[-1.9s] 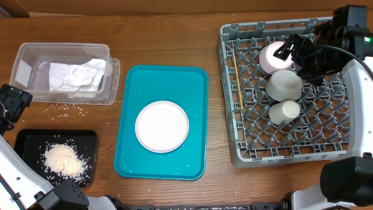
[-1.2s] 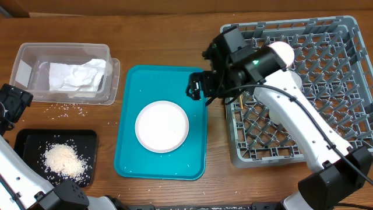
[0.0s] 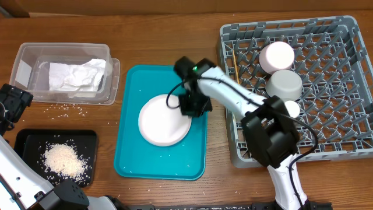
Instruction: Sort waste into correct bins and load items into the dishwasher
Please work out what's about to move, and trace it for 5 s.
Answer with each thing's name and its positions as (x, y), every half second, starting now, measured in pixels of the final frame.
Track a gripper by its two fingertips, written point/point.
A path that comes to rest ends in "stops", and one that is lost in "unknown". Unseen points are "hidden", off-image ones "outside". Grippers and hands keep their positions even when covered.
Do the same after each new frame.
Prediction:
pink plate: (165, 120) (252, 39) (252, 49) (252, 60) (255, 61) (258, 60) stops
robot's right gripper: (192, 116)/(192, 116) (285, 48)/(285, 48) (295, 55)/(295, 55) (265, 59)/(281, 60) (247, 47)/(285, 53) (277, 75)/(319, 86) (295, 120)/(329, 134) (288, 120)/(319, 135) (288, 123)/(320, 138) (288, 122)/(320, 136) (274, 113)/(301, 115)

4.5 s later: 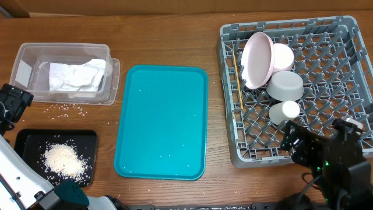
robot's left gripper: (8, 140)/(28, 105) (8, 140)/(28, 105) (8, 140)/(28, 105) (8, 140)/(28, 105) (8, 140)/(28, 105) (8, 140)/(28, 105) (8, 140)/(28, 105) (13, 141)/(36, 108) (81, 105)/(110, 94) (112, 127)/(139, 124) (109, 124)/(137, 124)
robot's right gripper: (288, 122)/(320, 136) (274, 113)/(301, 115) (270, 115)/(295, 113) (279, 115)/(306, 119) (278, 116)/(309, 118) stops

